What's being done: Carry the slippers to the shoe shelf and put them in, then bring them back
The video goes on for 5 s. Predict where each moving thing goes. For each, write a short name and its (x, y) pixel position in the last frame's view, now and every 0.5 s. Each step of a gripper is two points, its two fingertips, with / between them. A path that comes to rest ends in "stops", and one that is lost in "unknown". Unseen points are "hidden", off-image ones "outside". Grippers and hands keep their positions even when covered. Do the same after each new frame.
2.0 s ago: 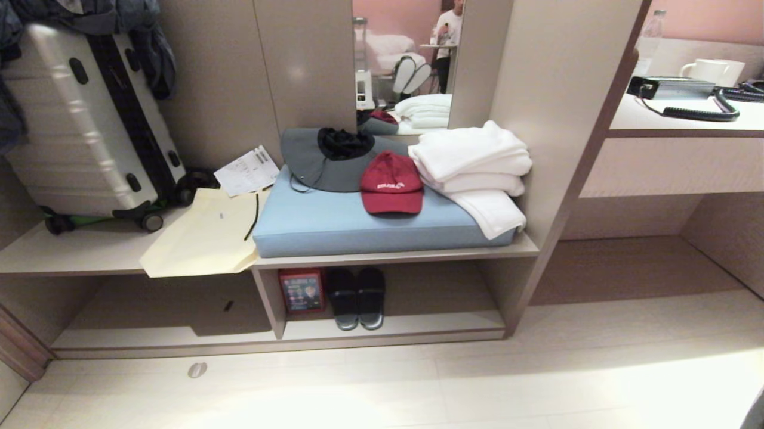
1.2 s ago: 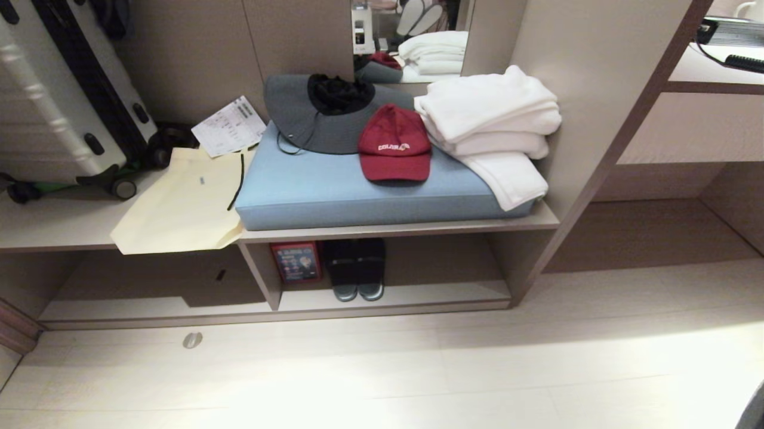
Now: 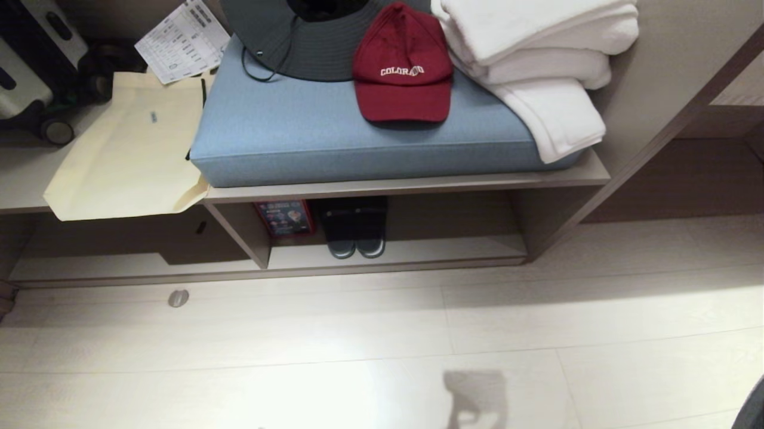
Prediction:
dark slipper: (752, 410) (752, 410) (751, 409) (751, 408) (749, 407) (748, 407) (747, 406) (747, 405) (746, 405) (745, 376) (743, 342)

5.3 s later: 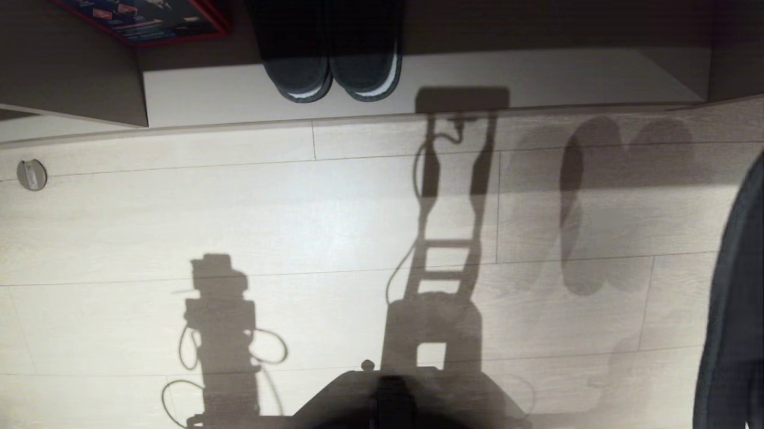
dark slipper: (743, 324) (647, 199) (615, 116) (600, 71) (585, 49) (572, 46) (560, 53) (549, 60) stops
dark slipper: hidden (711, 185) (678, 109) (660, 63) (643, 41) (637, 38) (646, 39) (656, 40) stops
robot's right gripper: outside (664, 192)/(666, 191) (645, 106)/(647, 105) (650, 17)/(653, 17) outside outside (599, 12)/(605, 10) (583, 20)/(625, 7) (588, 16)/outside (586, 51)/(652, 32) (563, 76)/(610, 55)

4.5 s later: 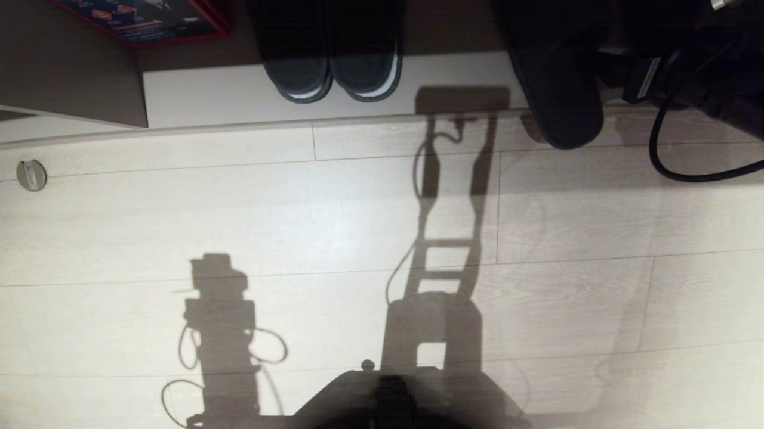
dark slipper: (549, 62) (550, 62) (550, 62) (548, 62) (554, 62) (567, 60) (577, 58) (583, 57) stops
robot's right gripper: (585, 49)/(652, 30) (563, 78)/(613, 56) (533, 50)/(534, 50) (503, 18)/(505, 18) (518, 6)/(520, 6) outside outside outside outside (582, 175)/(584, 174) (593, 193)/(595, 192)

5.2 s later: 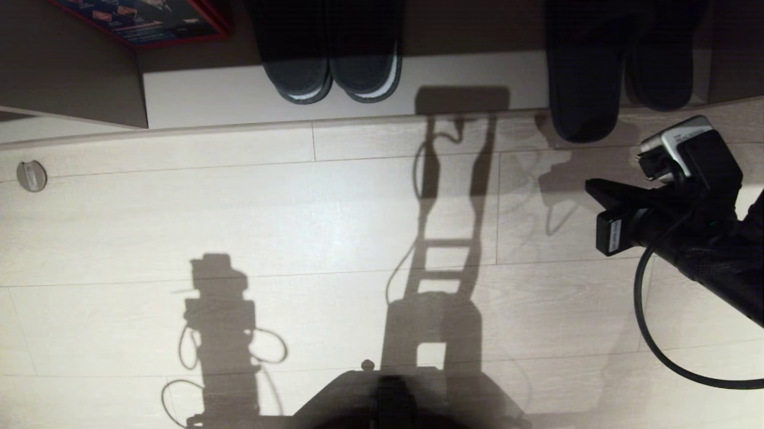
robot's right gripper: (591, 181)/(593, 180) (575, 161)/(577, 160) (574, 121)/(576, 120) (577, 136)/(579, 135) (622, 152)/(624, 151) outside outside outside outside outside outside

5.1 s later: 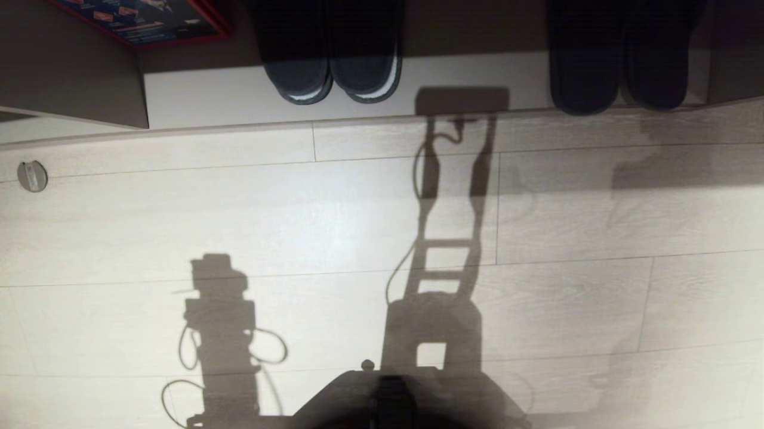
dark slipper: (586, 43) (586, 43) (586, 43) (586, 43) (586, 43) (586, 43) (587, 44) (589, 50) (592, 55) (681, 113) (720, 222)
dark slipper: (661, 40) (661, 40) (661, 40) (661, 40) (661, 40) (661, 40) (662, 42) (664, 46) (666, 50) hidden (757, 143)
robot's right gripper: outside (677, 96)/(679, 95) (648, 70)/(673, 61) (648, 32)/(717, 18) (628, 17)/(708, 14) outside/(697, 2) outside outside (640, 8)/(643, 8) (751, 70)/(753, 69) outside

